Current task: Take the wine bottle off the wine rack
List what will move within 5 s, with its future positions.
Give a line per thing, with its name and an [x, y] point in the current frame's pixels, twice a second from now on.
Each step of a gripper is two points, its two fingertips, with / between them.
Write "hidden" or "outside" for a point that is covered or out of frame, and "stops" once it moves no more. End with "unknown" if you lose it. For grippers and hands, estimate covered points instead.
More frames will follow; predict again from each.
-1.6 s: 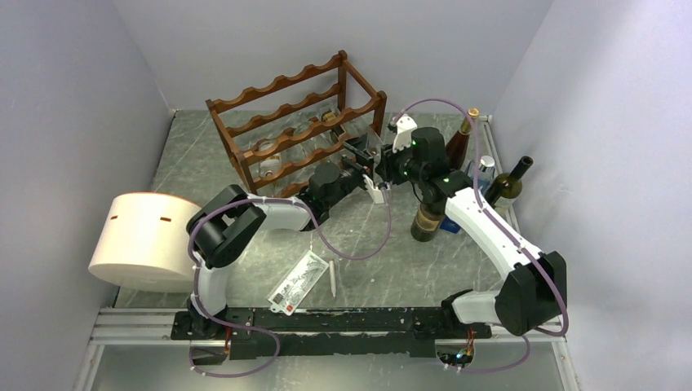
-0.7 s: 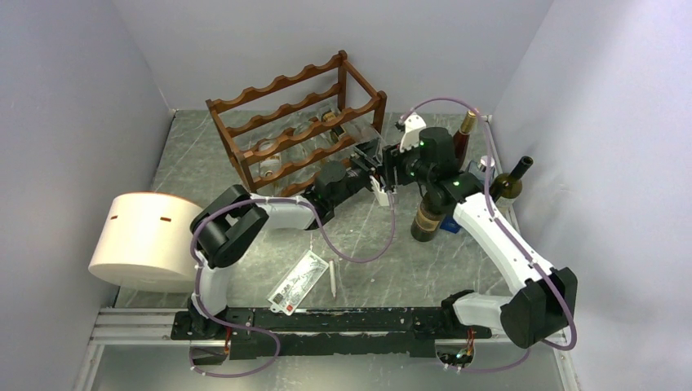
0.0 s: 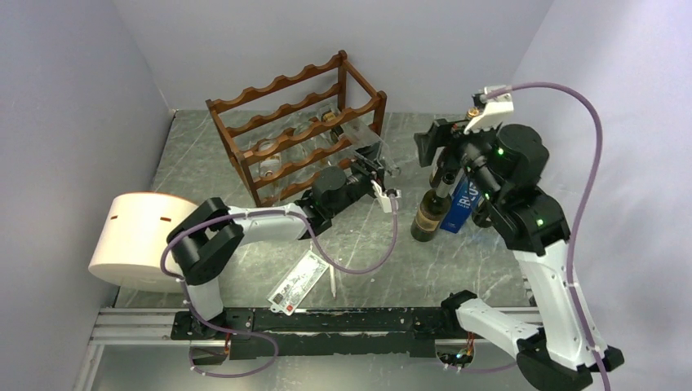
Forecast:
tall clear glass bottle: [368, 144] [383, 154] [395, 162] [401, 162] [410, 165] [412, 175] [414, 184] stops
robot's left gripper: [384, 145]/[387, 161] [392, 157]/[398, 177] [406, 156]/[417, 175] [412, 150]/[423, 165] [414, 163]/[424, 176] [416, 165]/[426, 179] [420, 169]/[433, 187] [412, 157]/[429, 183] [364, 158]/[387, 183] [298, 187]/[326, 202] [276, 203]/[305, 212]
robot's right gripper: [417, 133]/[455, 127] [431, 137]/[471, 131] [434, 141]/[475, 134] [439, 143]/[482, 135] [439, 146]/[481, 138] [438, 146]/[481, 138] [439, 146]/[482, 138] [435, 145]/[477, 137] [429, 144]/[470, 135] [403, 140]/[438, 131] [345, 174]/[374, 158]

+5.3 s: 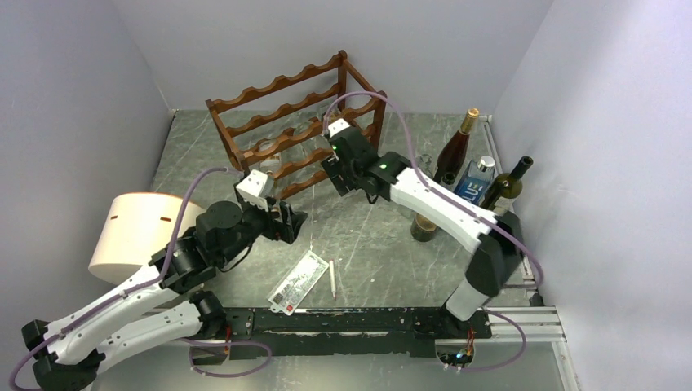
square clear bottle with black and gold label: [342, 134] [342, 134] [341, 134] [340, 133] [340, 132] [342, 137] [346, 143] [352, 152] [357, 163] [361, 172] [364, 180]
robot's left gripper: [276, 198]/[305, 212] [275, 191]/[305, 205] [274, 191]/[304, 204] [276, 195]/[305, 207] [280, 196]/[309, 208] [286, 197]/[315, 209] [294, 196]/[322, 207] [302, 195]/[329, 206] [304, 194]/[330, 205] [305, 197]/[330, 209] [315, 193]/[335, 217]
robot's right gripper: [343, 181]/[365, 167] [353, 173]/[372, 163] [355, 170]/[372, 162] [352, 167]/[367, 159] [357, 164]/[364, 159] [359, 167]/[366, 162] [364, 174]/[371, 170] [366, 189]/[374, 186] [373, 212]/[381, 209] [373, 215]/[381, 212] [374, 218]/[383, 215]

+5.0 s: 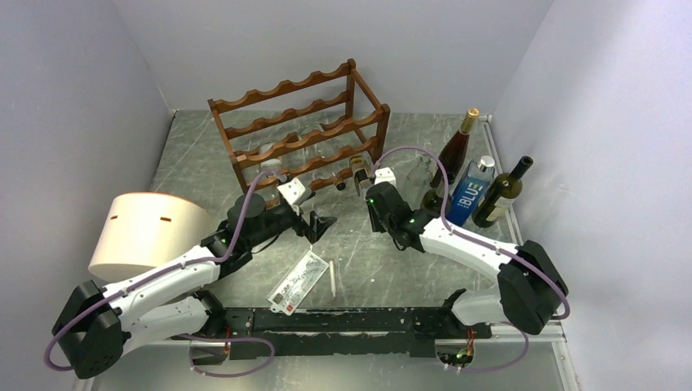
square clear bottle with black and gold label: [364, 180] [365, 189] [367, 199] [369, 208] [374, 211] [374, 220] [382, 223] [394, 226] stops
robot's left gripper: [315, 193]/[335, 217] [339, 207]/[352, 237] [359, 211]/[368, 243] [369, 201]/[374, 231] [378, 201]/[380, 222] [375, 204]/[381, 227] [383, 209]/[393, 232] [398, 210]/[408, 231] [400, 210]/[409, 232] [397, 199]/[410, 227] [389, 195]/[402, 227]
robot's right gripper: [375, 218]/[383, 215] [381, 224]/[390, 221] [383, 230]/[392, 227] [385, 227]/[394, 224] [389, 226]/[398, 223] [382, 202]/[412, 193] [403, 173]/[438, 165] [411, 177]/[447, 170] stops

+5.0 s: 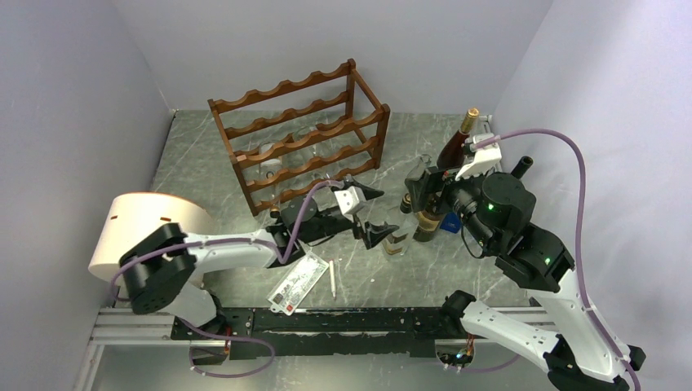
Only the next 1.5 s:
robot's left gripper: [385, 194]/[398, 226] [308, 144]/[333, 167] [182, 94]/[221, 99] [164, 93]/[208, 100]
robot's right gripper: [407, 178]/[445, 170] [390, 164]/[428, 155] [453, 117]/[491, 125] [459, 113]/[499, 118]

